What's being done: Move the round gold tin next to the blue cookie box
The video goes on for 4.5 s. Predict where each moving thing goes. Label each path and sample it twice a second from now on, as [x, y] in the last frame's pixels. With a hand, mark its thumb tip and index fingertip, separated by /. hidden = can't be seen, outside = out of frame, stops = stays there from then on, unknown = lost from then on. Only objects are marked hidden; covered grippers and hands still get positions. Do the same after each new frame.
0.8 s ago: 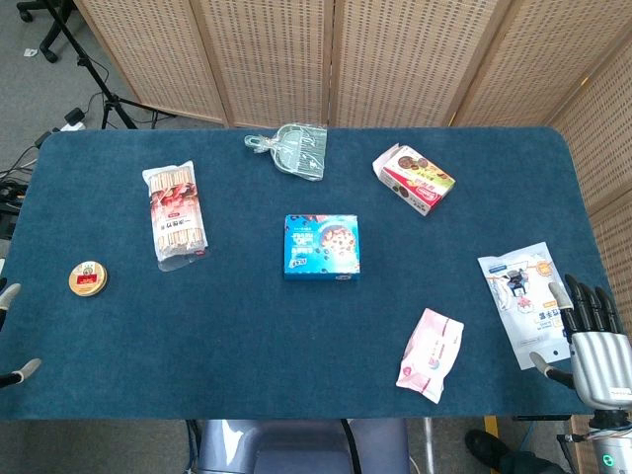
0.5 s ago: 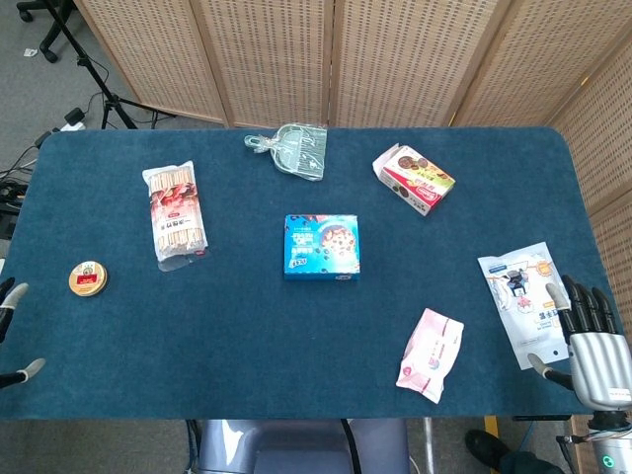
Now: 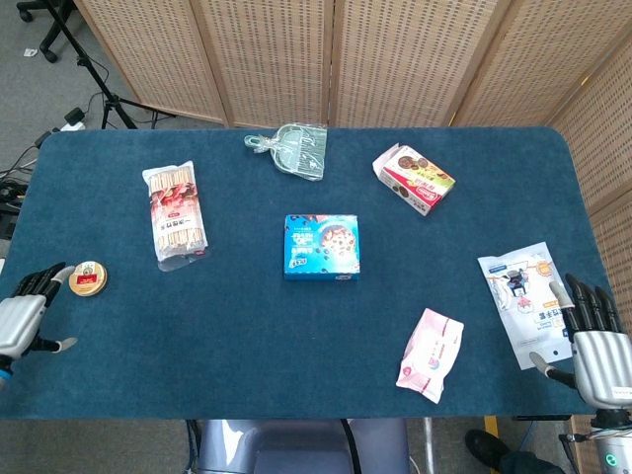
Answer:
round gold tin: [88, 278] [88, 278] [88, 278] [86, 278] [125, 277] [239, 292] [306, 308] [333, 314] [327, 308] [328, 305]
left robot hand: [75, 341]/[73, 268] [78, 306]/[77, 243] [88, 305]/[91, 249] [90, 298]/[95, 258] [126, 299]/[137, 260] [232, 313]/[257, 278] [298, 328]/[327, 294] [326, 334]/[354, 300] [317, 333]/[348, 291] [312, 340]/[352, 283]
right robot hand: [533, 355]/[553, 283] [534, 352]/[554, 280] [530, 352]/[551, 281] [532, 352]/[553, 281] [532, 351]/[554, 280] [543, 347]/[570, 276] [548, 344]/[578, 273] [551, 343]/[580, 271] [547, 344]/[575, 272] [543, 346]/[569, 275]

